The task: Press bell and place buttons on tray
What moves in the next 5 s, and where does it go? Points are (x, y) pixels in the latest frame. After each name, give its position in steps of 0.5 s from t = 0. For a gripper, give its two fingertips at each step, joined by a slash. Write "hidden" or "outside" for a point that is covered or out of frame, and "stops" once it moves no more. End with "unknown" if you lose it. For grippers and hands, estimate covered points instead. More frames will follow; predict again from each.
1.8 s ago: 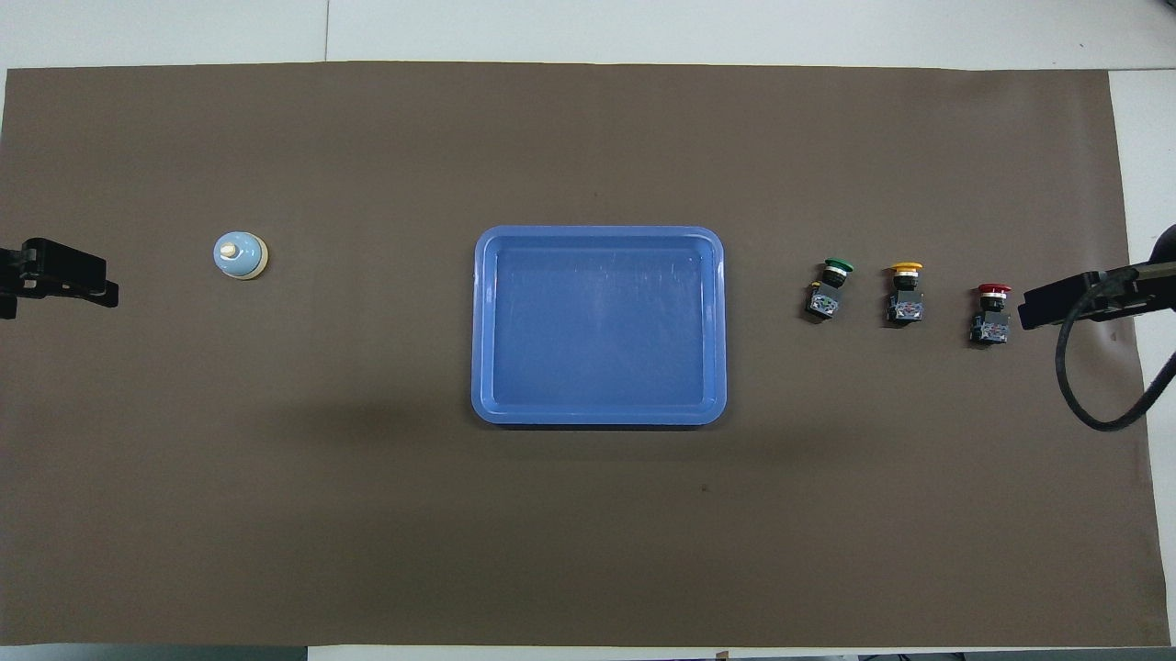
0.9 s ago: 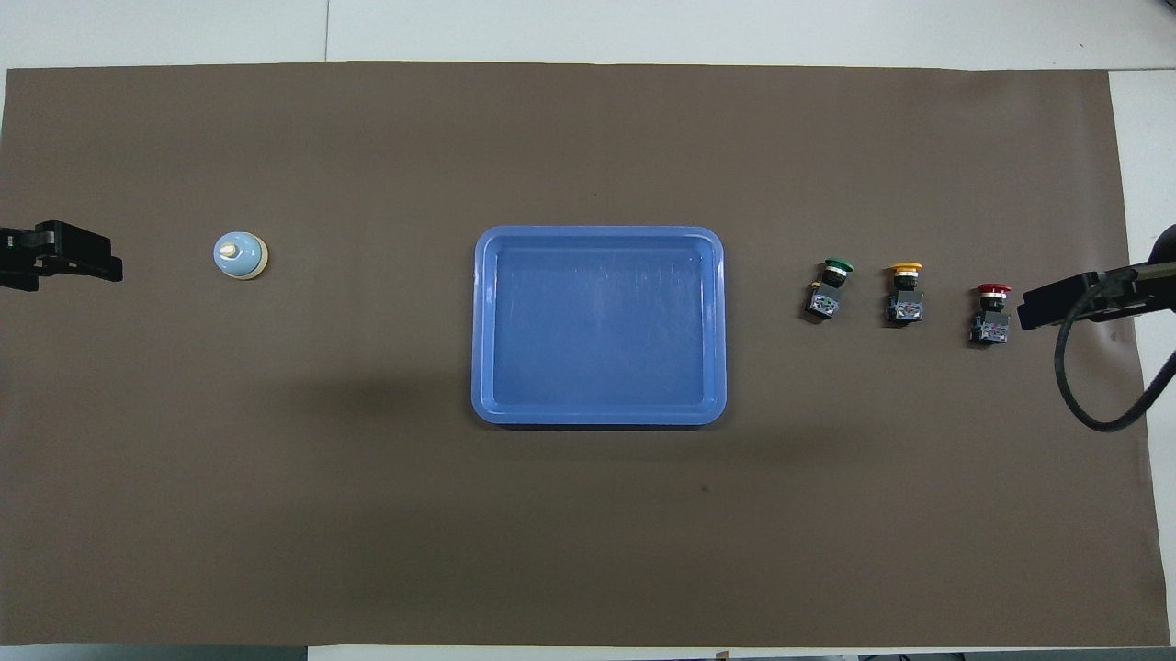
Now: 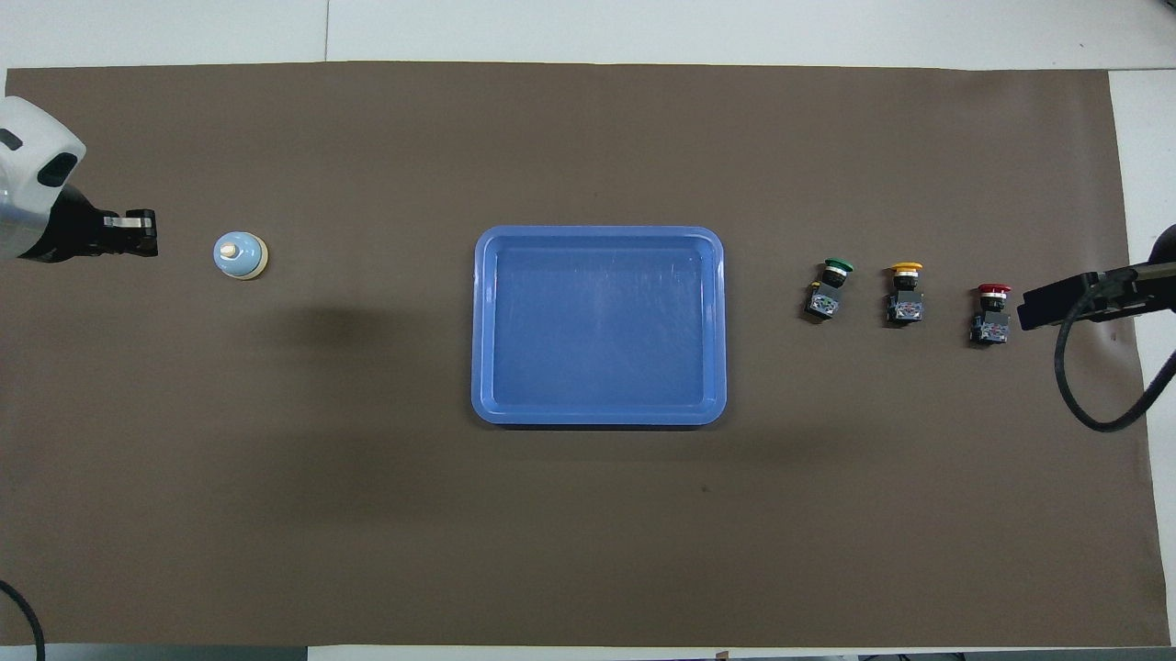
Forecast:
robot's left gripper: (167, 242)/(166, 242) (216, 223)/(215, 223) (219, 229)/(219, 230) (226, 249)/(226, 249) (228, 252)/(227, 252) (147, 227)/(141, 228) (100, 233)/(37, 242) (99, 265)/(5, 279) (104, 282)/(11, 295) stops
robot's right gripper: (1130, 304)/(1028, 317) (1130, 304)/(1028, 317) (1130, 304)/(1028, 317) (1130, 304)/(1028, 317) (1130, 304)/(1028, 317) (1126, 304)/(1025, 317) (1035, 305)/(939, 307) (937, 326)/(857, 315) (886, 317)/(819, 307) (864, 301)/(801, 291) (853, 290)/(794, 281)

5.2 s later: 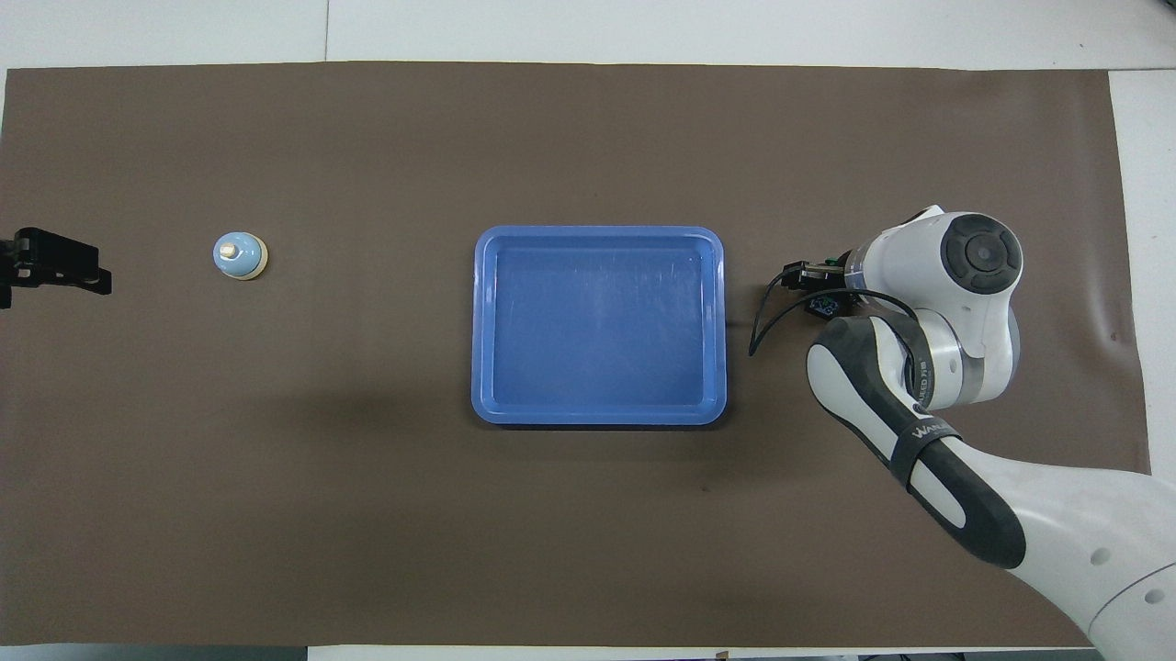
green push button: (829, 290) (829, 290) (816, 270) (808, 259) (676, 307) (660, 322) stops
robot's right gripper: (851, 291)/(794, 282) (838, 288)/(804, 282) (840, 279)/(812, 274) (771, 260)/(741, 256) (667, 308)/(637, 304) (673, 321)/(646, 317) (697, 322)/(638, 312) (822, 289)/(750, 274) (964, 284)/(894, 275) (953, 299)/(889, 287) (934, 300)/(879, 290)

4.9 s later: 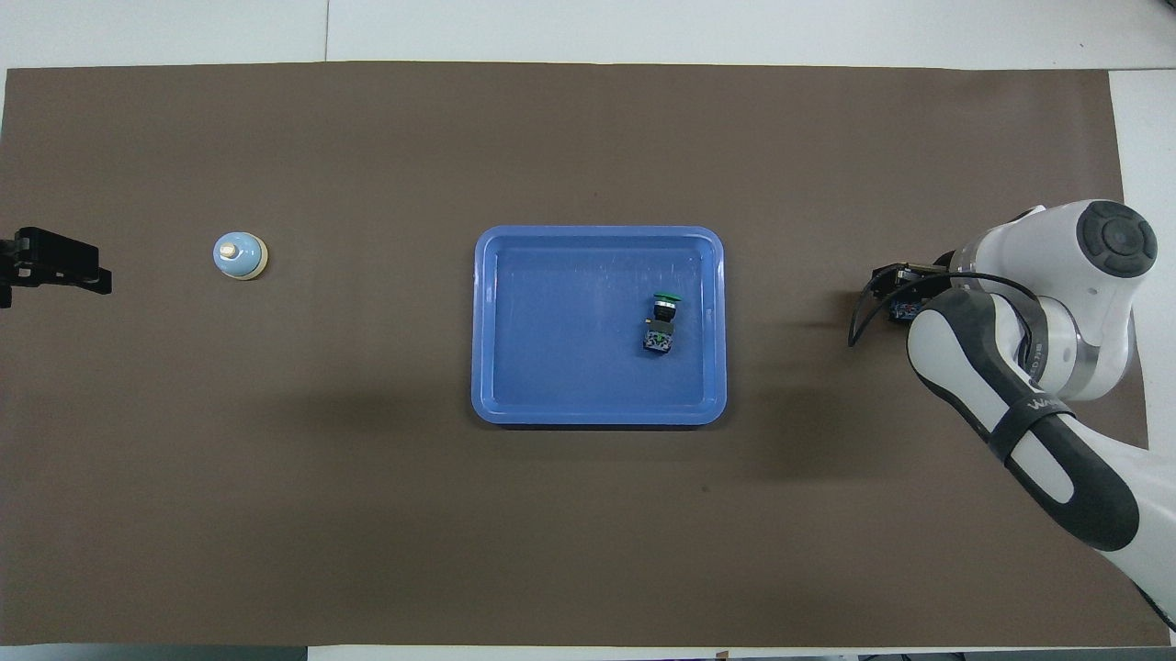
yellow push button: (904, 294) (904, 294) (893, 280) (781, 273) (641, 307) hidden (619, 327) stops
robot's right gripper: (938, 300)/(879, 290) (916, 298)/(889, 293) (892, 275)/(865, 273) (742, 269)/(711, 264) (629, 316)/(600, 313) (618, 339)/(591, 337) (646, 330)/(596, 319) (731, 281)/(664, 258) (897, 268)/(825, 250) (1018, 298)/(947, 287) (1038, 318)/(971, 309)

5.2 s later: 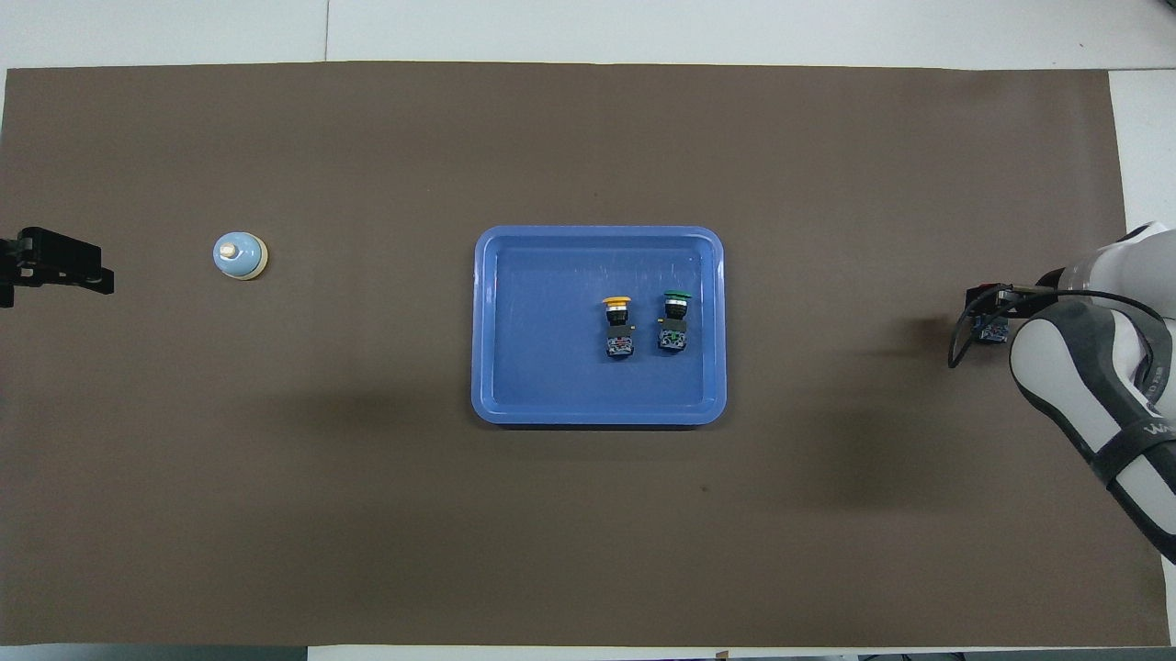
red push button: (990, 314) (990, 314) (970, 299) (793, 293) (644, 326) hidden hidden (562, 347) stops
robot's right gripper: (1033, 320)/(967, 311) (1002, 326)/(974, 322) (983, 312)/(954, 310) (819, 283)/(789, 279) (651, 345)/(621, 343) (576, 361)/(548, 359) (580, 357)/(548, 355) (617, 342)/(552, 333) (803, 283)/(729, 268) (940, 274)/(863, 276) (1099, 324)/(1005, 334)

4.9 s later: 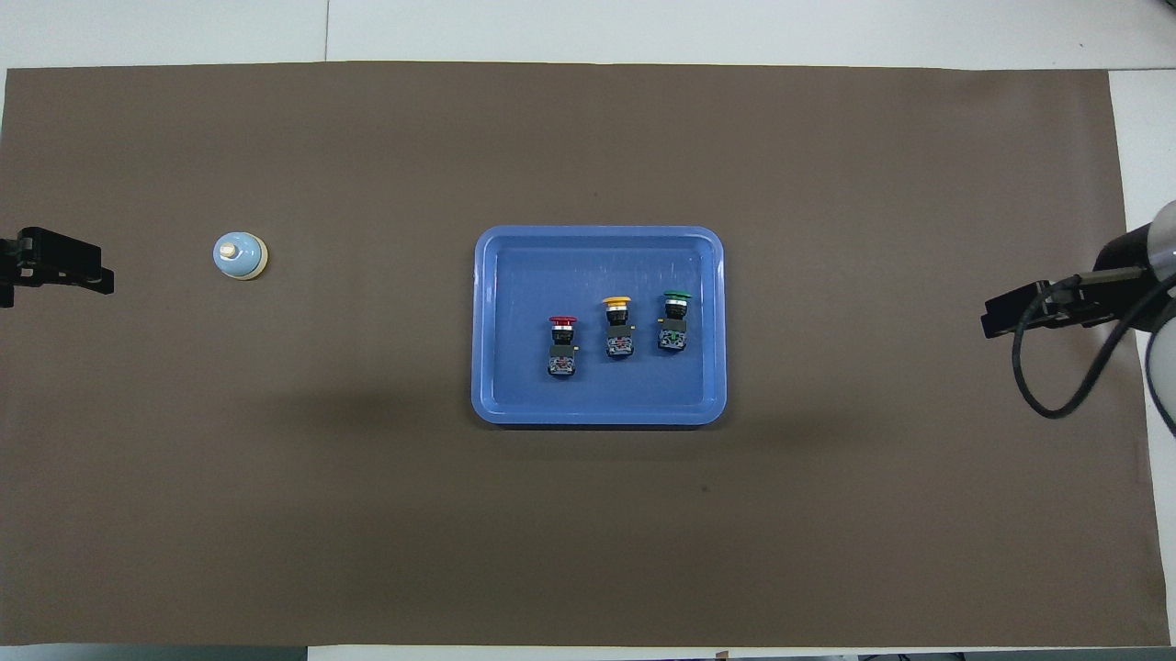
robot's left gripper: (102, 283)/(9, 297) (106, 259)/(27, 272) (158, 235)/(157, 235) (197, 232)/(196, 232) (222, 245)/(221, 245) (223, 243)/(222, 243) (145, 250)/(111, 255) (77, 292)/outside (84, 320)/outside (125, 332)/(27, 339) (141, 336)/(44, 338)
robot's right gripper: (1083, 317)/(992, 327) (1147, 314)/(1045, 325) (1151, 311)/(1048, 322) stops

